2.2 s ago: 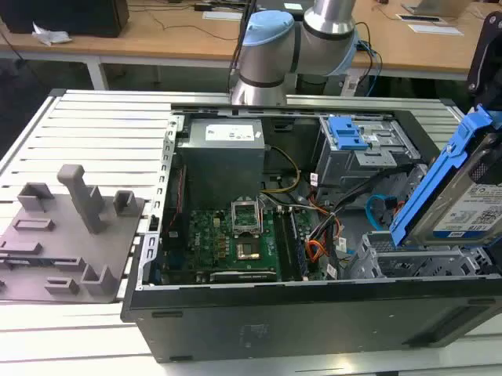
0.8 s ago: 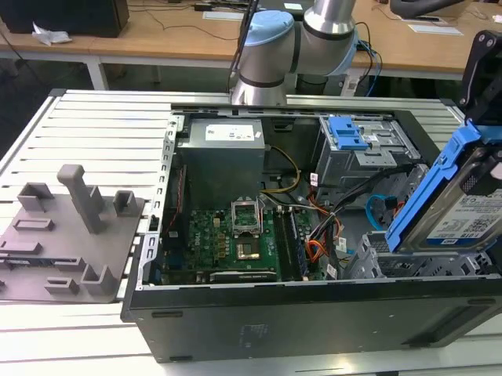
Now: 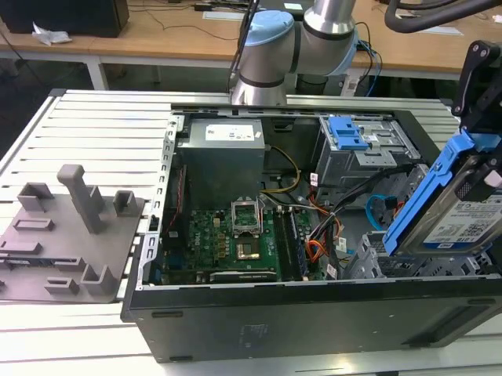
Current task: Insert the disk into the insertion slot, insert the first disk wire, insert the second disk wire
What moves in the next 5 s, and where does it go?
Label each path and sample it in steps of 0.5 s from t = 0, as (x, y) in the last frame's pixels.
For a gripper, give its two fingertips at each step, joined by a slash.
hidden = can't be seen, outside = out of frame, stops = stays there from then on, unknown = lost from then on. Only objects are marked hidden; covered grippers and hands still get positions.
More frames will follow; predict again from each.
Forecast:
hard disk in blue caddy: (454, 199) (451, 196) (448, 193) (445, 190) (442, 189) (440, 191) (437, 193) (434, 197) (431, 201) (428, 205) (426, 209)
gripper: (455, 170)/(470, 191) (452, 173)/(468, 195) (448, 169)/(463, 189) (442, 160)/(456, 179) (441, 161)/(455, 180) (437, 166)/(451, 186) (436, 168)/(449, 187) (432, 169)/(445, 188) (429, 174)/(441, 193) (425, 180)/(437, 199) (422, 184)/(434, 203)

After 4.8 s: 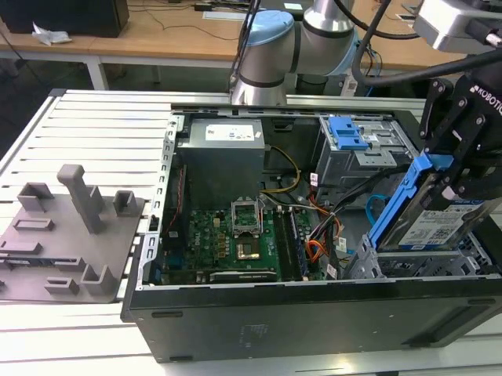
hard disk in blue caddy: (427, 208) (424, 211) (422, 215) (420, 219) (411, 242) (406, 256) stops
gripper: (423, 183)/(435, 201) (420, 187)/(431, 206) (417, 192)/(428, 211) (414, 196)/(425, 215) (414, 197)/(425, 215) (412, 191)/(428, 219) (415, 199)/(423, 213) (419, 206)/(419, 206) (419, 206)/(420, 206) (432, 203)/(433, 203) (431, 206)/(431, 206)

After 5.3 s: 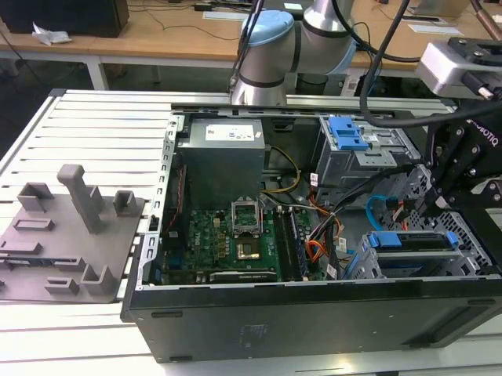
gripper: (429, 208)/(429, 209) (426, 212)/(426, 213) (422, 218)/(422, 218) (422, 219)/(422, 219) (422, 219)/(422, 219) (422, 219)/(422, 219) (422, 219)/(422, 219) (419, 212)/(426, 226) (432, 210)/(443, 227) (434, 208)/(445, 226) (436, 206)/(446, 223)

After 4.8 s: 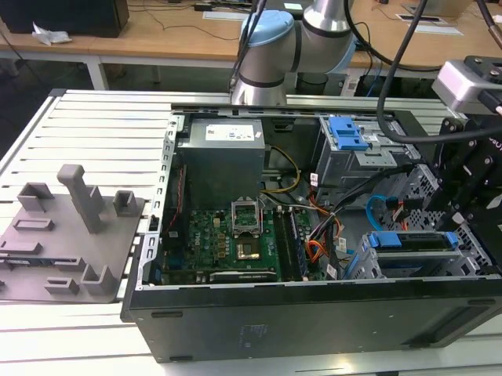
gripper: (435, 206)/(446, 224) (437, 202)/(448, 220) (439, 200)/(450, 217) (437, 196)/(448, 214) (430, 186)/(441, 202) (426, 179)/(436, 195) (422, 173)/(432, 188) (417, 165)/(426, 179) (414, 161)/(422, 175) (411, 165)/(420, 179) (409, 169)/(417, 183)

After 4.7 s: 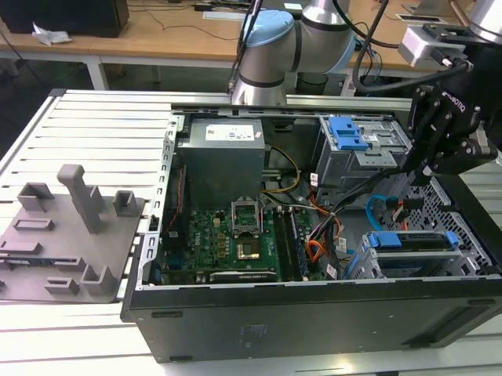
gripper: (410, 167)/(419, 181) (409, 172)/(417, 186) (415, 182)/(424, 195) (412, 188)/(421, 201) (408, 193)/(416, 205) (408, 194)/(415, 206) (410, 199)/(412, 202) (410, 199)/(412, 202) (411, 202)/(413, 205) (413, 205)/(414, 209) (416, 210)/(417, 214)

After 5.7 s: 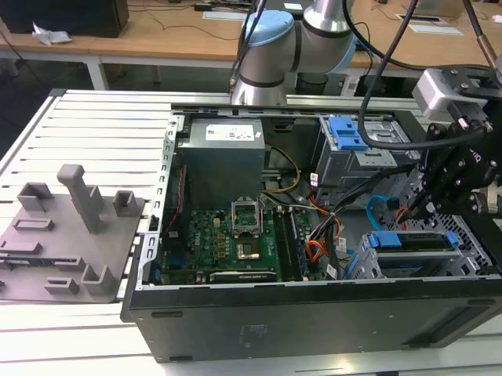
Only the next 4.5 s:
orange and red disk wire with black connector: (406, 215) (409, 219) (412, 222) stops
gripper: (419, 207)/(421, 211) (425, 217)/(427, 222) (429, 222)/(431, 226) (431, 224)/(433, 228) (430, 224)/(432, 229) (430, 225)/(432, 229) (429, 227)/(430, 231) (429, 228)/(431, 233) (428, 227)/(431, 234) (445, 205)/(449, 215)

